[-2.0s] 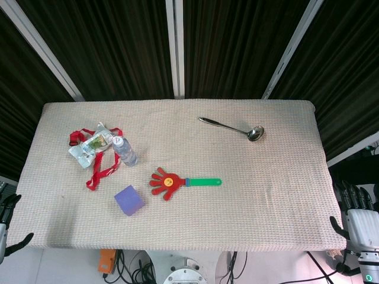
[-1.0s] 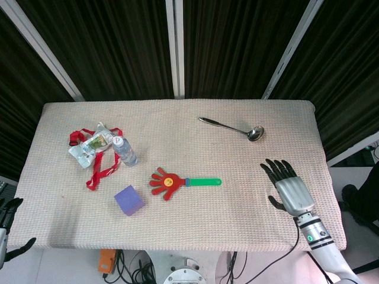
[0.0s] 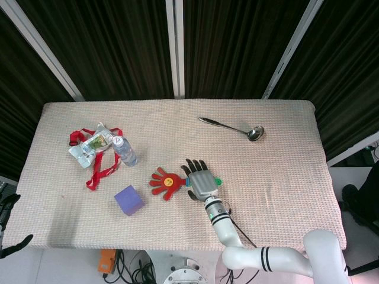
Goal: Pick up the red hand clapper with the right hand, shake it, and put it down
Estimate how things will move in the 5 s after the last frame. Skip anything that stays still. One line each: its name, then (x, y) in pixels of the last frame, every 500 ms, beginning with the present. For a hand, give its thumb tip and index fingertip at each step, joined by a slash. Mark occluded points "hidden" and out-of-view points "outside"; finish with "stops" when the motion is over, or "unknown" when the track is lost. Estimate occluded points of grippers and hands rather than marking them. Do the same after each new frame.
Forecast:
red hand clapper with green handle: (181, 183) (181, 183) (180, 183) (180, 181) (185, 176) (191, 164) (211, 145) (226, 136) (226, 146) (239, 145) (241, 124)
left robot hand: (32, 235)/(20, 195) (32, 237)/(19, 197) (31, 238)/(18, 198) (32, 239)/(18, 199) (36, 239)/(23, 199) (39, 238)/(27, 198) (40, 237)/(29, 196) (42, 235)/(31, 195) stops
right robot hand: (189, 191)/(181, 166) (186, 188)/(181, 172) (182, 187)/(178, 173) (183, 184)/(178, 173) (188, 179)/(185, 170) (194, 169)/(193, 158) (214, 154)/(216, 141) (232, 147)/(234, 132) (233, 152)/(232, 139) (241, 151)/(239, 139) (242, 139)/(245, 124)

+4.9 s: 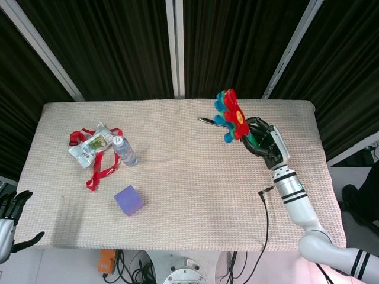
red hand clapper with green handle: (239, 125) (246, 120) (217, 150) (205, 157) (214, 136) (212, 142) (207, 161) (203, 149) (199, 145) (200, 157) (202, 164)
left robot hand: (44, 233)/(33, 192) (43, 233)/(31, 193) (42, 233)/(29, 193) (42, 233)/(29, 193) (42, 233)/(30, 192) (41, 233)/(28, 193) (41, 233)/(28, 193) (40, 233)/(27, 193) (40, 233)/(27, 193) (40, 234)/(27, 194) (37, 236)/(23, 195)
right robot hand: (243, 138)/(246, 122) (237, 146)/(239, 130) (216, 160)/(215, 148) (208, 163)/(206, 153) (216, 157)/(215, 144) (215, 159)/(213, 147) (210, 164)/(206, 155) (208, 155)/(207, 144) (206, 152)/(206, 140) (204, 161)/(203, 150) (205, 168)/(202, 155)

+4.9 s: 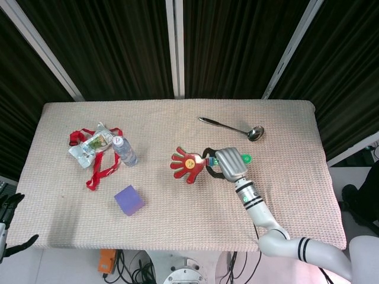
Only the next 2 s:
red hand clapper with green handle: (204, 163) (195, 170) (189, 174) stops
left robot hand: (38, 235)/(24, 195) (33, 236)/(19, 196) (32, 236)/(16, 195) (34, 232)/(21, 192) (37, 228)/(27, 188)
right robot hand: (207, 166)/(204, 157) (199, 174)/(196, 147) (219, 180)/(218, 142) (288, 197)/(294, 160) (336, 222)/(349, 185)

